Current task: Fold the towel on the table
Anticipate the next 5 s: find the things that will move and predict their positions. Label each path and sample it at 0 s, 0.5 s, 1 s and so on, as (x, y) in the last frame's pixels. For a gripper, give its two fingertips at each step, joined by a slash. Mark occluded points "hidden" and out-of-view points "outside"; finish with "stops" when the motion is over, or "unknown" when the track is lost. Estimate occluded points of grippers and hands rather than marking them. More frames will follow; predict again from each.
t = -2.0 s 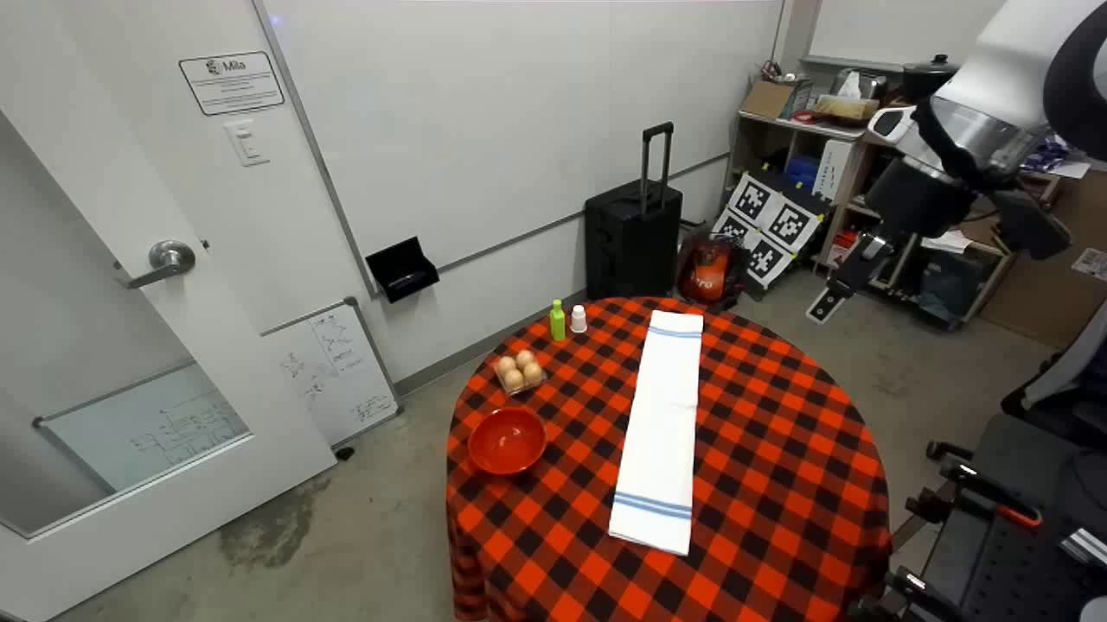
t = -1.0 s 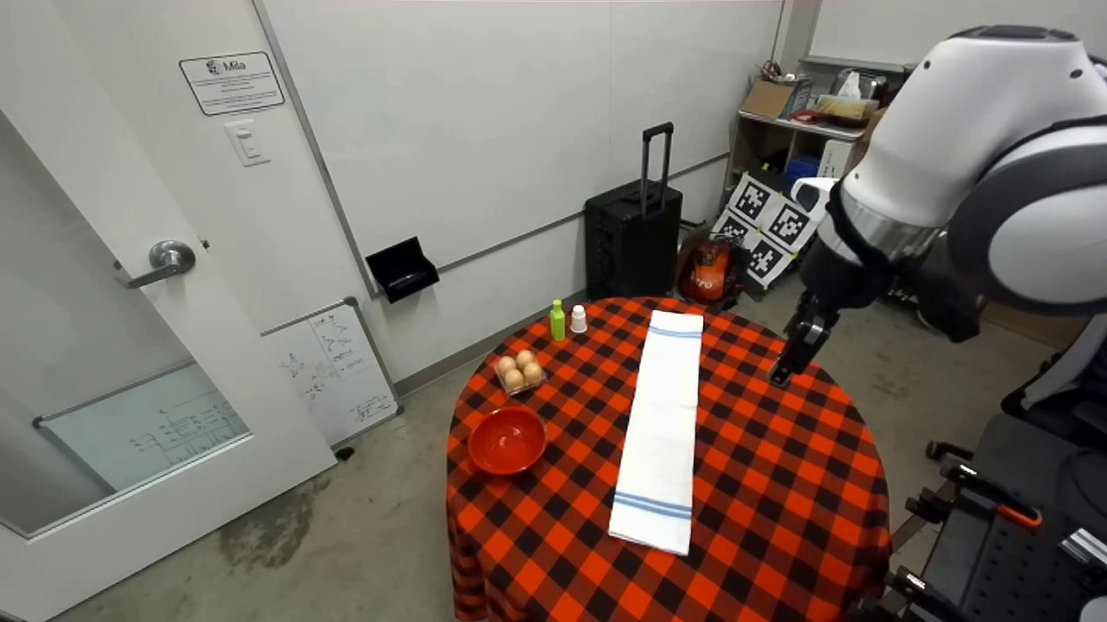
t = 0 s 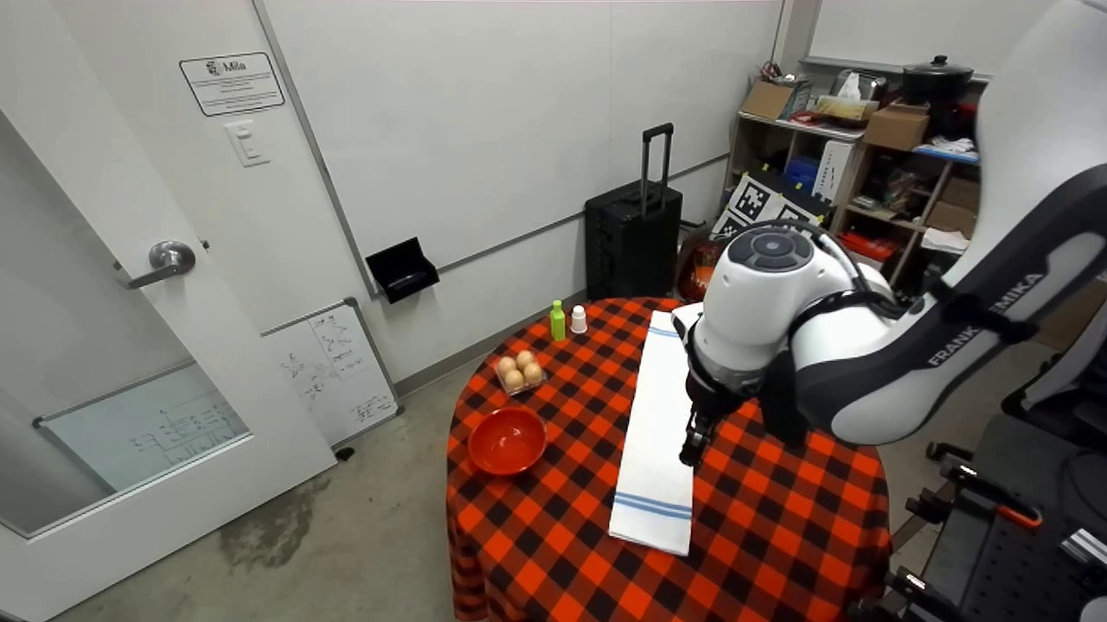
white towel with blue stripes: (661, 428) (661, 428) (661, 428) (661, 428) (661, 428) (661, 428) (661, 428) (661, 428) (653, 436) (625, 463) (596, 490)
gripper: (702, 411)/(686, 458) (683, 477)/(674, 529) (670, 488)/(663, 540) (666, 507)/(656, 558) (658, 512)/(647, 563) (655, 506)/(648, 556) (657, 506)/(651, 556) (659, 509)/(653, 557) (656, 527)/(654, 547) (624, 544)/(623, 547) (557, 534)/(556, 537)

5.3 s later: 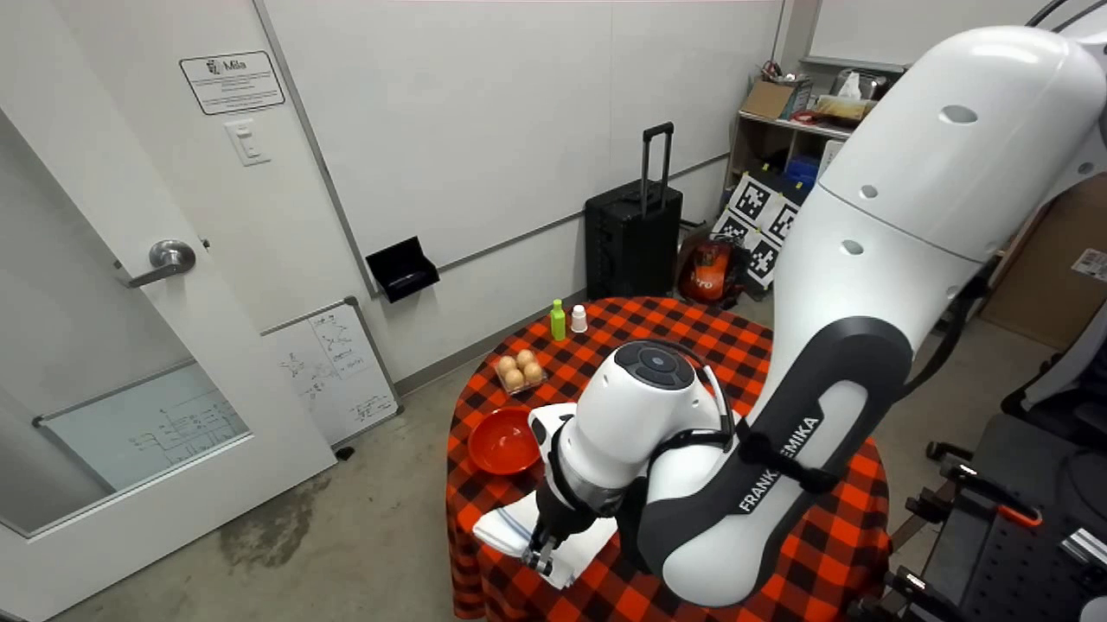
white towel with blue stripes: (581, 505) (585, 496) (589, 489) (597, 490) (608, 484) (610, 482) (604, 477) (599, 473) (603, 471) stops
gripper: (529, 556)/(528, 559) (496, 544)/(494, 548) (531, 469)/(529, 471) (598, 453)/(597, 455) (638, 426)/(638, 428) (632, 437)/(632, 439) (618, 418)/(618, 419) (594, 405)/(595, 407) (605, 404)/(606, 406) (619, 398)/(620, 400) (632, 415)/(632, 416)

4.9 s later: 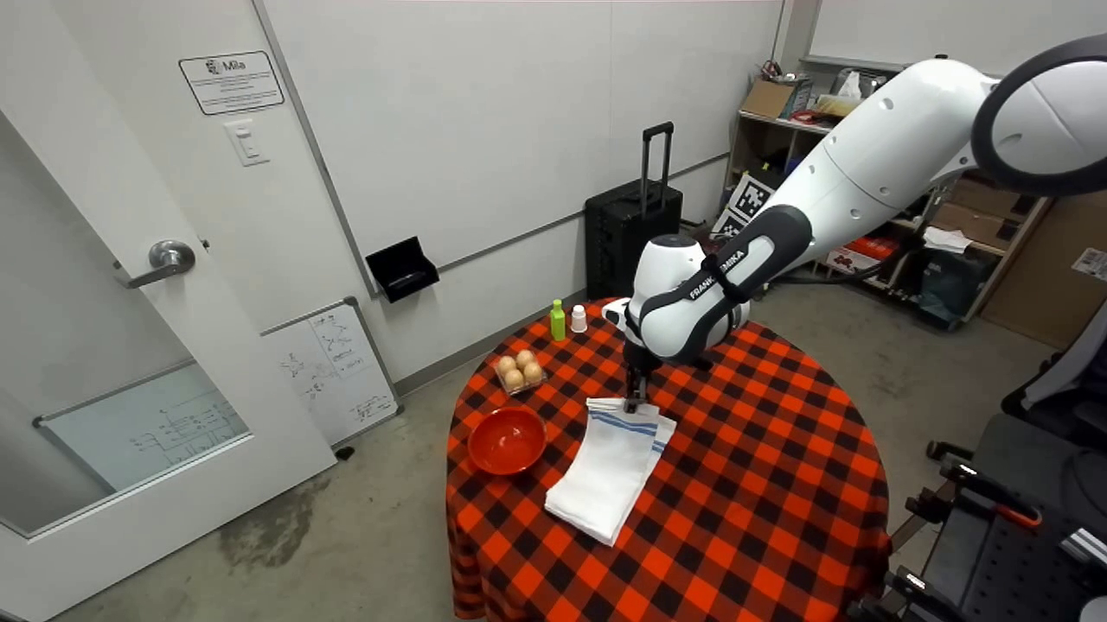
gripper: (629, 409)/(629, 411) (634, 421)/(634, 423) (637, 409)/(637, 411) (653, 419)/(653, 421) (642, 412)/(642, 413) (627, 397)/(627, 399) (631, 397)/(631, 399) (641, 406)/(641, 408) (651, 418)/(651, 426) (650, 403)/(649, 426) (645, 381)/(639, 408)

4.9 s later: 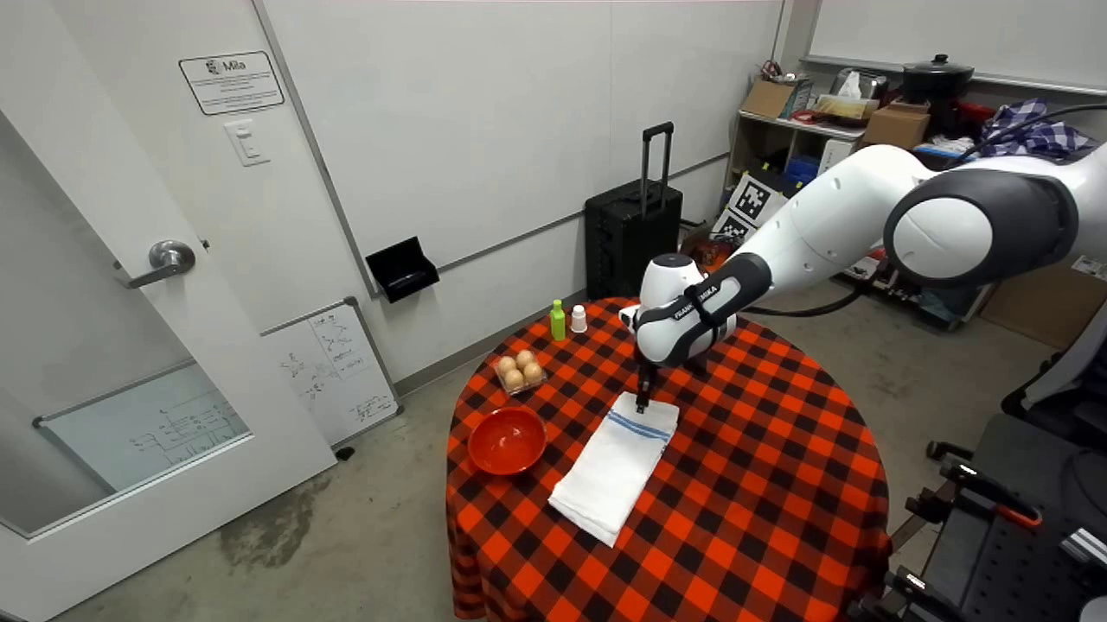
gripper: (646, 383)/(641, 411) (649, 383)/(638, 409) (657, 399)/(644, 423) (662, 401)/(648, 426) (670, 409)/(656, 432) stops

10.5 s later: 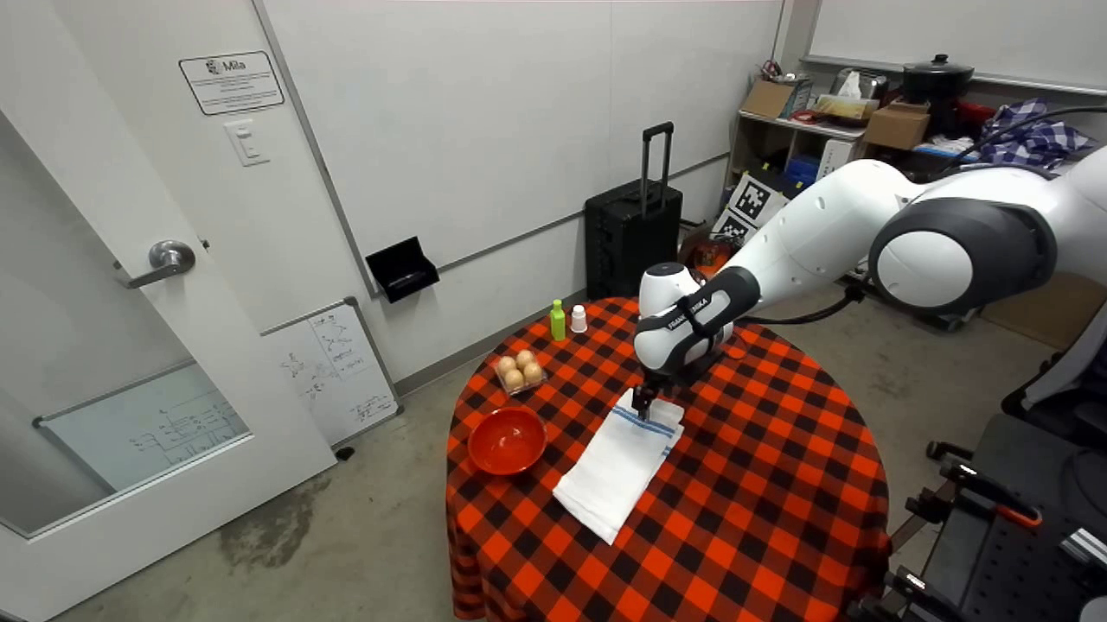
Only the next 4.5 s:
white towel with blue stripes: (619, 465) (619, 465) (621, 463) (622, 458) (625, 452) (628, 444) (630, 442) (635, 430) (643, 401) (647, 383)
gripper: (668, 397)/(646, 418) (677, 409)/(654, 430) (670, 412)/(657, 424) (664, 415)/(660, 418) (667, 407)/(662, 411) (668, 400)/(662, 404) (668, 396)/(665, 398) (670, 382)/(667, 384) (672, 352)/(668, 354) (674, 332)/(671, 334)

